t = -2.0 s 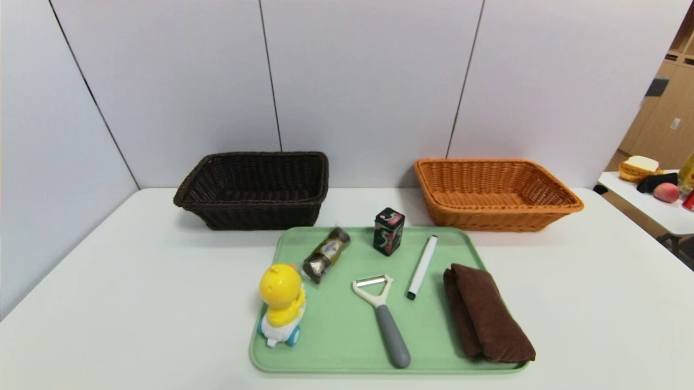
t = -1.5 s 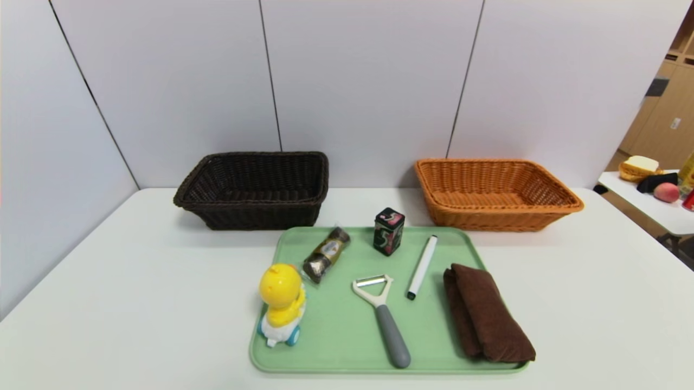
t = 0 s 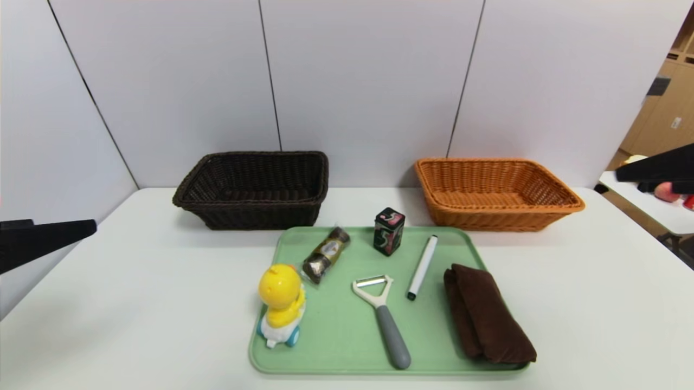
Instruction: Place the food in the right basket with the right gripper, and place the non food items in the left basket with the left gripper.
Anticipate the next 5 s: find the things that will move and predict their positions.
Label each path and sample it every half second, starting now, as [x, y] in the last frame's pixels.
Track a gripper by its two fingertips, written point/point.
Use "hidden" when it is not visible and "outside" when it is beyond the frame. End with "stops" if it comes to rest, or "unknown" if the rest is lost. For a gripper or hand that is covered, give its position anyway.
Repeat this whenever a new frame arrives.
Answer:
brown folded cloth: [486, 316] [486, 316] [486, 316] [486, 316] [485, 316] [473, 272] [448, 175] [358, 78] [316, 109] [304, 143] [301, 153]
left gripper: [95, 225]/[33, 223] [130, 244]/[69, 239] [139, 243]/[78, 240] [142, 243]/[81, 240] [143, 249]/[83, 245] [144, 253]/[84, 249] [142, 251]/[82, 247] [137, 247]/[76, 245] [129, 258]/[68, 257] [124, 271]/[64, 270] [125, 269]/[64, 270]
right gripper: [615, 173]/[671, 188] [452, 264]/[520, 273] [439, 296]/[506, 299] [438, 310]/[505, 310] [449, 315]/[496, 313] [449, 269]/[472, 270] [427, 171]/[447, 174] [342, 77]/[355, 83] [304, 114]/[315, 115] [294, 152]/[306, 150] [283, 147]/[311, 147]

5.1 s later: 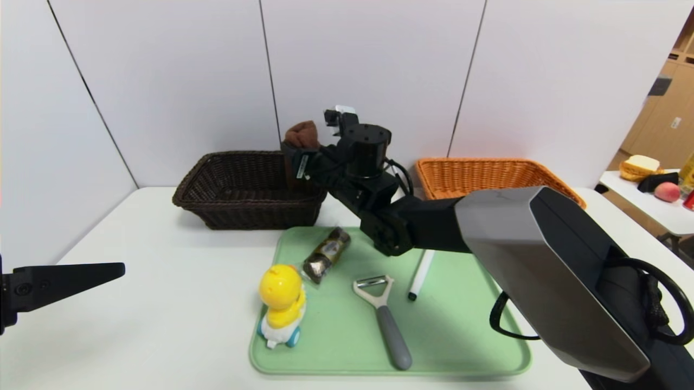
brown folded cloth: [300, 154] [263, 193] stops
left gripper: [125, 269]/[64, 270] [118, 265]/[57, 267] [103, 270]/[41, 274] [93, 288]/[34, 288] [91, 293]/[32, 292] [93, 293]/[34, 292] [104, 279]/[46, 279] [116, 267]/[58, 269] [119, 271]/[61, 273] [115, 275]/[58, 276] [117, 280]/[59, 281]
right gripper: [282, 145]/[312, 145] [276, 116]/[312, 120] [282, 92]/[325, 104] [331, 156]/[384, 176] [353, 186]/[407, 212] [361, 201]/[413, 231] [367, 210]/[415, 240] [370, 207]/[419, 235] [375, 199]/[428, 222] [376, 219]/[434, 230] [375, 219]/[430, 214]

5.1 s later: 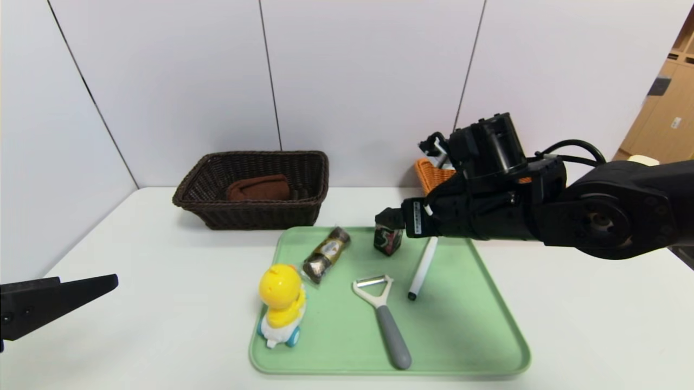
black and pink gum box: [388, 232] [388, 232] [388, 232] [388, 232] [388, 232] [388, 232] [388, 232] [388, 232] [388, 232] [386, 221] [413, 167]
left gripper: [117, 281]/[60, 282] [120, 284]/[61, 285] [119, 289]/[61, 289] [116, 292]/[58, 292] [113, 293]/[55, 293] [112, 295]/[54, 294] [114, 299]/[57, 297] [117, 302]/[60, 301] [119, 305]/[63, 304] stops
right gripper: [375, 219]/[429, 211] [384, 229]/[433, 212] [387, 227]/[432, 209] [385, 230]/[429, 210] [380, 236]/[420, 212] [376, 240]/[416, 217] [372, 237]/[411, 217] [369, 232]/[406, 217] [365, 227]/[401, 217] [368, 212]/[396, 206] [394, 153]/[423, 150]

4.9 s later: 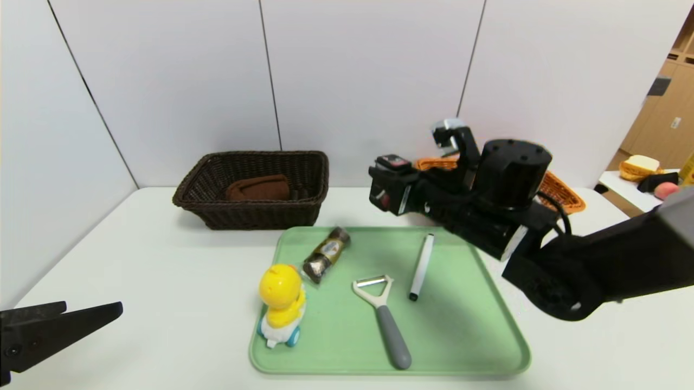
black and pink gum box: [389, 183] [480, 122] [513, 145] [517, 164] [508, 176] [504, 187] [502, 192] [502, 192] [502, 192] [502, 192] hidden
left gripper: [123, 308]/[66, 305] [123, 307]/[66, 305] [123, 307]/[66, 305] [122, 307]/[66, 306] [121, 309]/[65, 307] [121, 310]/[64, 309] [119, 310]/[64, 309] [116, 308]/[61, 309] [103, 316]/[49, 314] [93, 328]/[41, 323] [91, 334]/[41, 327]
right gripper: [369, 170]/[399, 166] [462, 107]/[491, 105] [497, 132]/[522, 131] [502, 152]/[525, 151] [494, 154]/[521, 154] [492, 147]/[526, 149] [471, 127]/[511, 136] [422, 116]/[467, 139] [344, 178]/[396, 213] [312, 209]/[361, 248] [306, 220]/[355, 255]

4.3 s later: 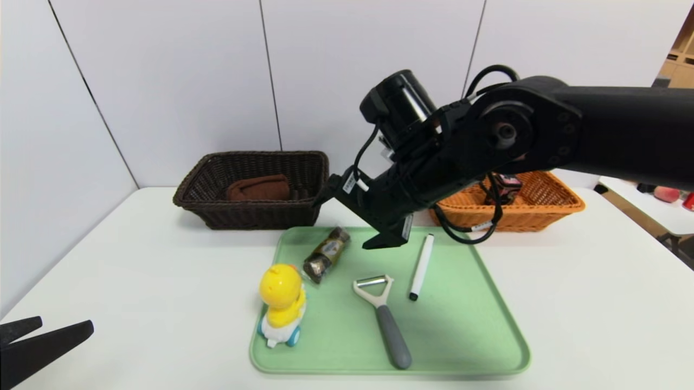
gold wrapped chocolate pack: [326, 255] [326, 255] [326, 255] [326, 255] [326, 255] [326, 255] [337, 244] [376, 203] [415, 163] [447, 149] [457, 162]
left gripper: [93, 326]/[41, 322] [92, 332]/[41, 326] [90, 338]/[41, 330] [90, 344]/[42, 334] [91, 347]/[42, 337] [91, 351]/[42, 341] [91, 354]/[43, 344] stops
right gripper: [313, 205]/[363, 246] [308, 217]/[357, 252] [302, 228]/[350, 259] [299, 237]/[346, 263] [301, 239]/[344, 263] [310, 242]/[337, 257] [327, 234]/[343, 243] [368, 193]/[383, 202] [409, 153]/[423, 161] [443, 140]/[456, 149] [455, 154]/[467, 162]

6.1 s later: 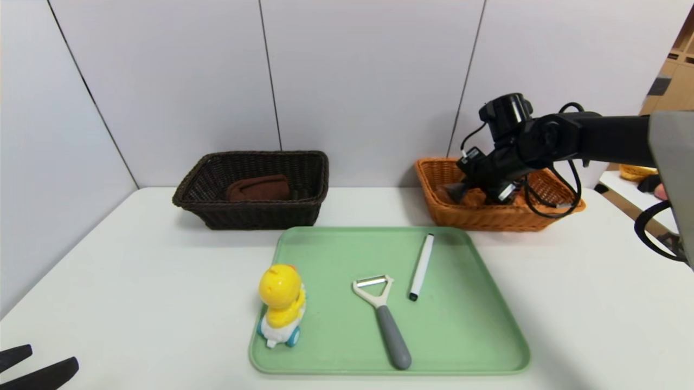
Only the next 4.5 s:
left gripper: [78, 363]/[31, 350] [75, 364]/[29, 350] [75, 358]/[30, 345] [97, 336]/[47, 321] [123, 311]/[67, 294] [152, 340]/[98, 317] [182, 369]/[128, 340] [206, 348]/[147, 321] [229, 328]/[166, 302] [246, 333]/[182, 304]
right gripper: [459, 181]/[471, 188] [457, 178]/[481, 196] [460, 130]/[482, 162] [461, 102]/[493, 133] [461, 77]/[505, 105] [477, 89]/[515, 103] [492, 102]/[525, 101] [506, 132]/[540, 132] [519, 162]/[556, 162] [526, 181]/[564, 183]

